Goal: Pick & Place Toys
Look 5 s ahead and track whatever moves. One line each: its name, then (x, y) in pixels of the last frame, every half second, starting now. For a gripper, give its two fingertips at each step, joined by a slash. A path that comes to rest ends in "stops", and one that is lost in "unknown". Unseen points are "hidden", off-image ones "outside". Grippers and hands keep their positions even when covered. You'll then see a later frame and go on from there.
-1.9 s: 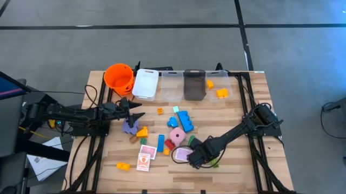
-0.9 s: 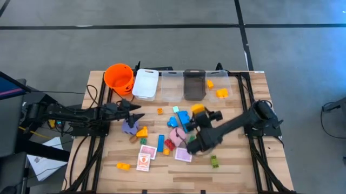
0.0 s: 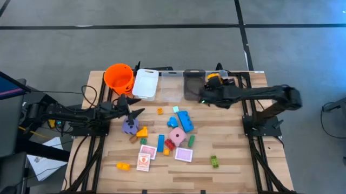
yellow toy block: (214, 78) (218, 79) (219, 80) stops
robot's left gripper: (141, 100)/(145, 108) (137, 93)/(143, 101) stops
robot's right gripper: (210, 80)/(220, 78) (214, 80)/(223, 79) (210, 82)/(222, 80) (198, 105)/(208, 98) (205, 119)/(213, 112) (202, 120)/(211, 113) (200, 116)/(210, 109) (200, 116)/(210, 109) (199, 116)/(209, 109) (192, 132)/(198, 121) (192, 135)/(197, 123)

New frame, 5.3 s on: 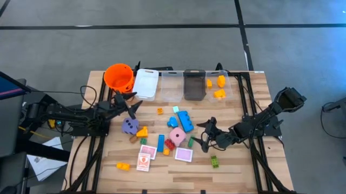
robot's right gripper: (192, 138)/(196, 125) (191, 133)/(197, 120) (188, 127)/(195, 116) (191, 138)/(195, 124) (193, 141)/(197, 129) (191, 142)/(196, 129) (186, 144)/(192, 130) (188, 145)/(193, 132) (190, 144)/(196, 132) (186, 145)/(191, 132) (185, 144)/(191, 131)

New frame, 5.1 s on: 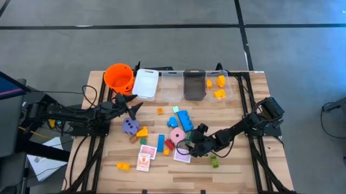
dark green toy brick: (189, 138) (188, 134) (186, 131) (187, 125) (192, 114) (197, 104) (196, 98) (189, 99) (189, 92) (196, 77) hidden
robot's right gripper: (185, 144)/(191, 131) (186, 143)/(190, 134) (183, 142)/(187, 132) (183, 119)/(191, 111) (206, 93)/(217, 89) (207, 94)/(217, 91) (193, 100)/(201, 93) (183, 107)/(188, 97) (184, 93)/(191, 84) (189, 81)/(197, 75) (183, 82)/(192, 75)

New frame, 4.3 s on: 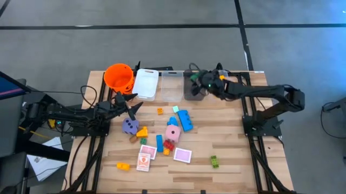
dark green toy brick: (196, 77) hidden hidden hidden hidden (198, 85) stops
robot's left gripper: (138, 94)/(143, 102) (138, 95)/(143, 102) (138, 95)/(143, 101) (138, 95)/(143, 101) (138, 95)/(143, 101) (142, 100)/(144, 107) stops
robot's right gripper: (191, 80)/(199, 74) (185, 83)/(193, 77) (184, 82)/(195, 75) (184, 95)/(193, 86) (187, 118)/(196, 106) (194, 145)/(203, 137) (206, 155)/(218, 150) (208, 161)/(221, 158) (207, 164)/(220, 161) (208, 164)/(221, 161) (203, 166)/(213, 159)

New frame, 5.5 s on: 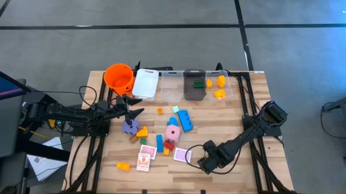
robot's right gripper: (205, 162)/(216, 156) (206, 166)/(215, 157) (206, 165)/(215, 157) (207, 165)/(214, 158) (208, 164)/(215, 157) (211, 162)/(219, 155) (210, 162)/(218, 156) (211, 162)/(219, 156) (210, 162)/(217, 157) (212, 161)/(214, 159) (208, 163)/(210, 162)

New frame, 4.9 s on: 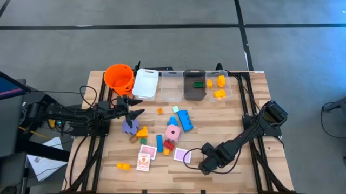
robot's right gripper: (209, 163)/(211, 162) (205, 165)/(211, 159) (201, 169)/(208, 164) (205, 174)/(210, 166) (204, 172)/(209, 164) (211, 164)/(220, 160) (207, 168)/(217, 170) (205, 166)/(215, 169) (202, 171)/(211, 170) (202, 171)/(206, 162) (206, 169)/(202, 159)

